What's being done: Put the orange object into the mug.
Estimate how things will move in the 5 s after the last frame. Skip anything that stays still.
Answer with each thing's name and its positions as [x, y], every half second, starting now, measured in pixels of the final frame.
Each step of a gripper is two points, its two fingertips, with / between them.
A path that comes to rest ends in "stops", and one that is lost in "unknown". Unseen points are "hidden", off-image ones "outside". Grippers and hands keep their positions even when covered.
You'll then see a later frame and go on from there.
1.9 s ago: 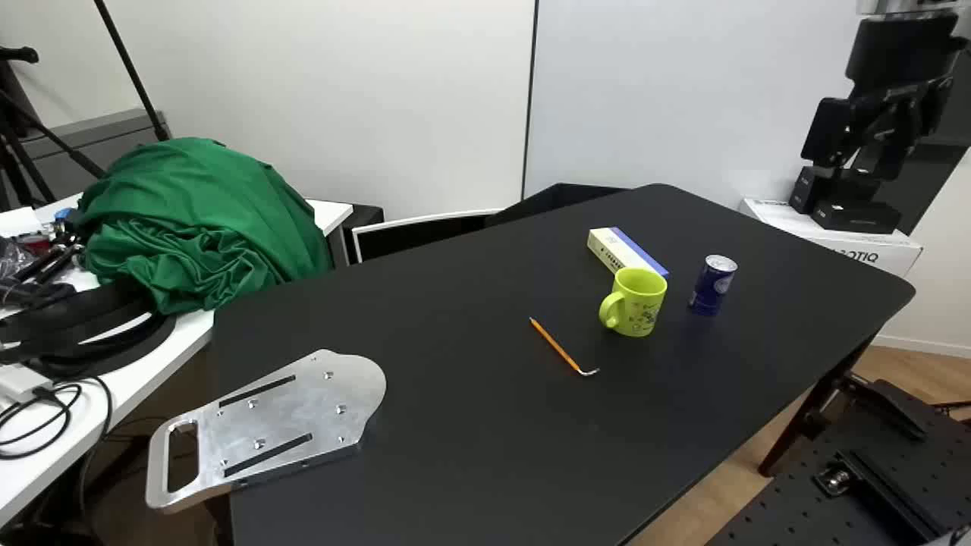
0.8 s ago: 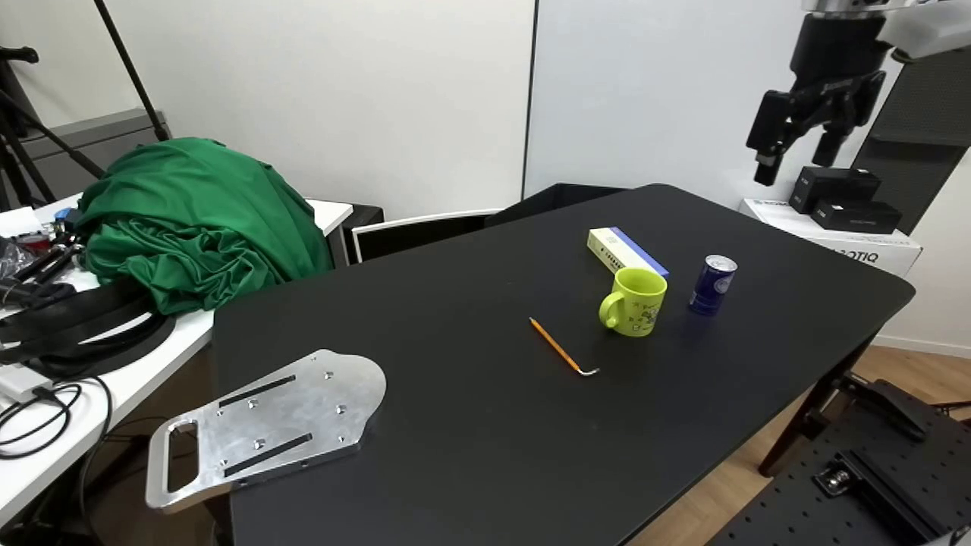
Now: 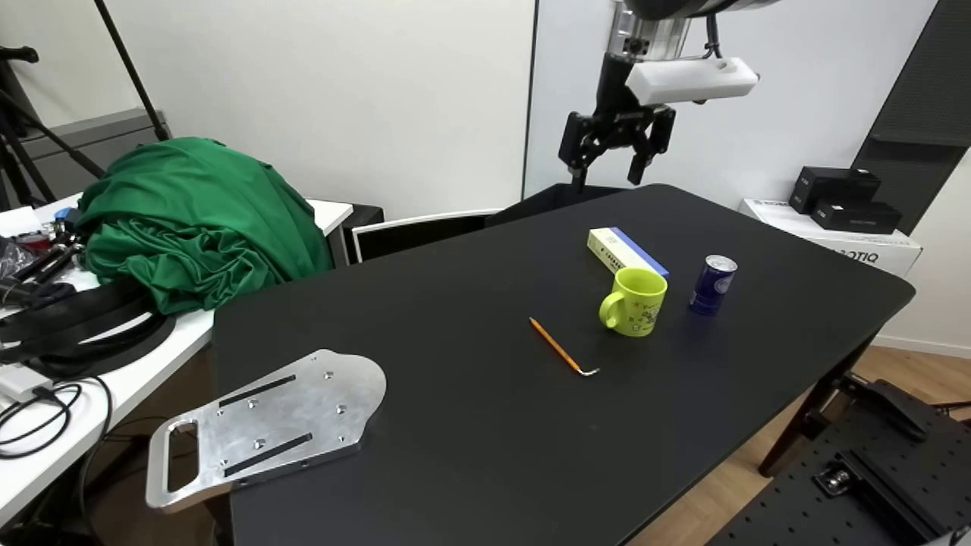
orange hex key: [561, 350] [561, 350] [561, 350] [561, 350] [561, 350] [561, 350] [561, 350] [574, 346] stops
gripper: [630, 181]/[578, 190] [604, 236]/[556, 247] [612, 268]/[565, 282] [620, 328]/[575, 345] [602, 345]/[556, 360] [588, 349]/[543, 362] [576, 350]/[552, 358] [578, 354]/[570, 357] [584, 340]/[576, 342] [581, 307]/[572, 309] [603, 304]/[571, 310]

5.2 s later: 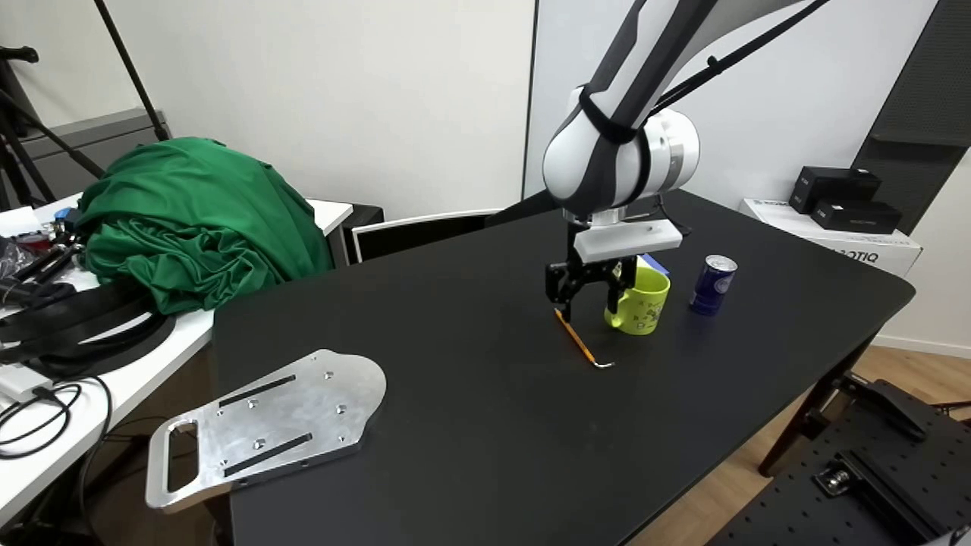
orange hex key: [580, 341] [580, 341] [580, 337] [580, 331] [581, 325] [568, 287] [594, 243] [646, 226] [665, 237] [648, 256] [644, 271]
gripper: [609, 310]/[568, 318] [618, 331]/[570, 342] [615, 347]/[578, 356] [597, 351]/[584, 355] [593, 344]/[588, 345] [568, 302]/[563, 302] [592, 249]/[586, 249] [662, 222]/[657, 220] [668, 240]/[663, 237] [648, 252]/[643, 249] [650, 267]/[645, 264]

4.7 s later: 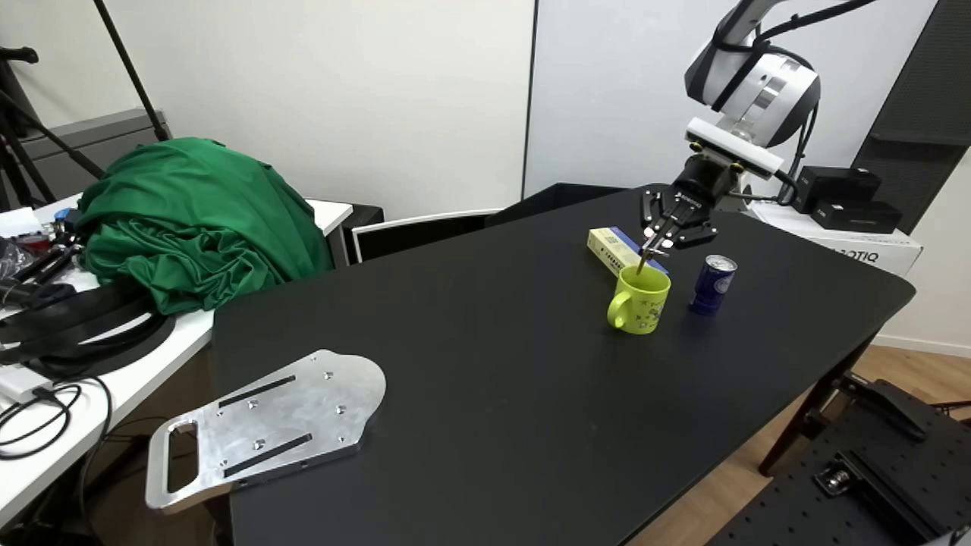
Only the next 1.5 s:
orange hex key: [645, 264] [643, 277] [640, 300] [639, 303]
gripper: [648, 258]/[643, 255] [650, 271]/[644, 267] [653, 265]/[621, 246] [664, 262]/[614, 234]

